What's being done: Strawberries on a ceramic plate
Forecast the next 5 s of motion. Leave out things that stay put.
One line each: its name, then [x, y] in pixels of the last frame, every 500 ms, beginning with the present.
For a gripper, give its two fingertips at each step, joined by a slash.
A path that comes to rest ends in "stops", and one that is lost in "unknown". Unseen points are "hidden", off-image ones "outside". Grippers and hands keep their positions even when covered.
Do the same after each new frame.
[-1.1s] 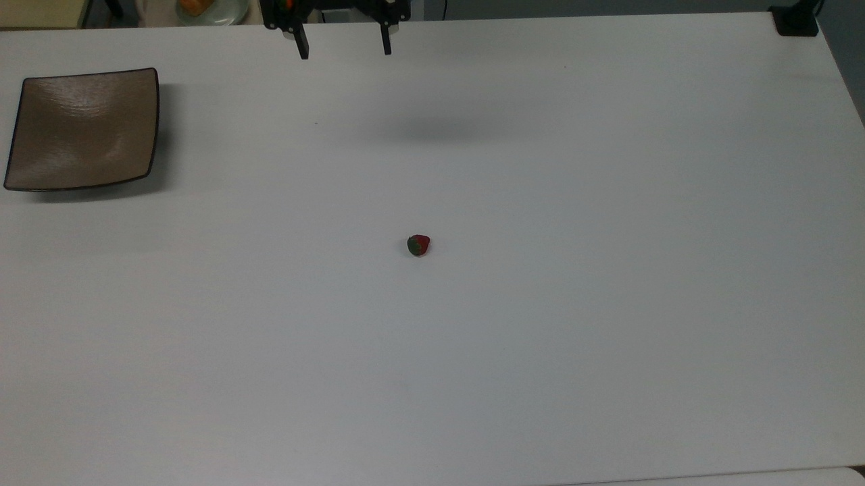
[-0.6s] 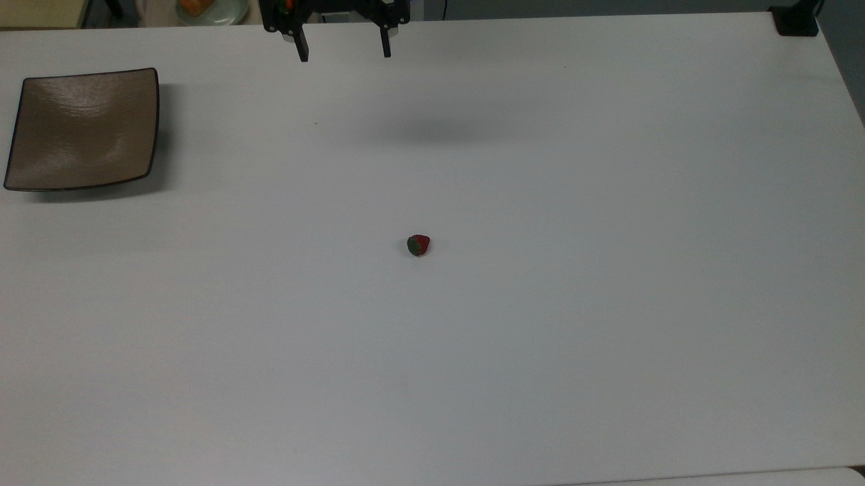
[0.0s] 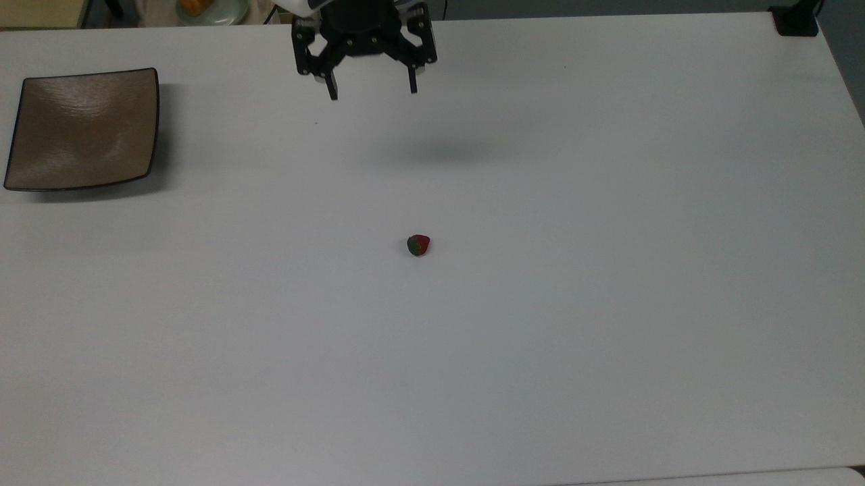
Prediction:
red strawberry: [419, 244] [419, 244] [419, 244] [419, 244] [419, 244] [419, 244] [419, 244] [419, 245] [417, 245] [406, 231] [375, 163]
gripper: [338, 97]/[411, 90] [352, 145]/[425, 138] [363, 186]/[434, 179] [389, 220]/[455, 211] [386, 242]/[448, 233] [385, 240]/[444, 229] [388, 250]/[445, 238] [394, 250]/[443, 239] [407, 249]/[428, 245] [397, 235]/[419, 231] [363, 166]/[389, 163]

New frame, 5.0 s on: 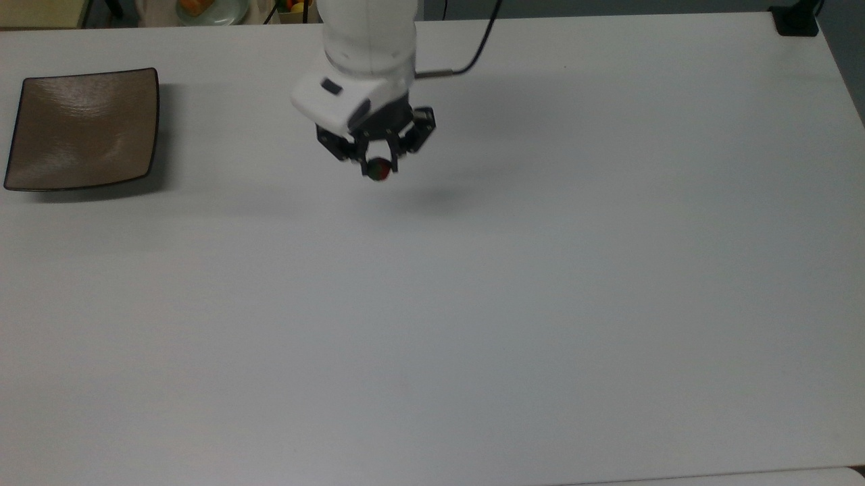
red strawberry: [378, 169] [313, 89] [230, 45] [164, 53] [124, 87] [104, 118] [92, 129] [95, 127] [108, 123] stops
gripper: [366, 171]/[392, 168] [309, 84]/[336, 81] [216, 49]/[243, 44] [144, 55]/[170, 48] [112, 90]/[137, 84] [95, 120]/[119, 116] [82, 131]/[105, 128] [63, 129]/[115, 122] [37, 104]/[109, 107] [116, 44]/[192, 50] [236, 21]/[313, 19]

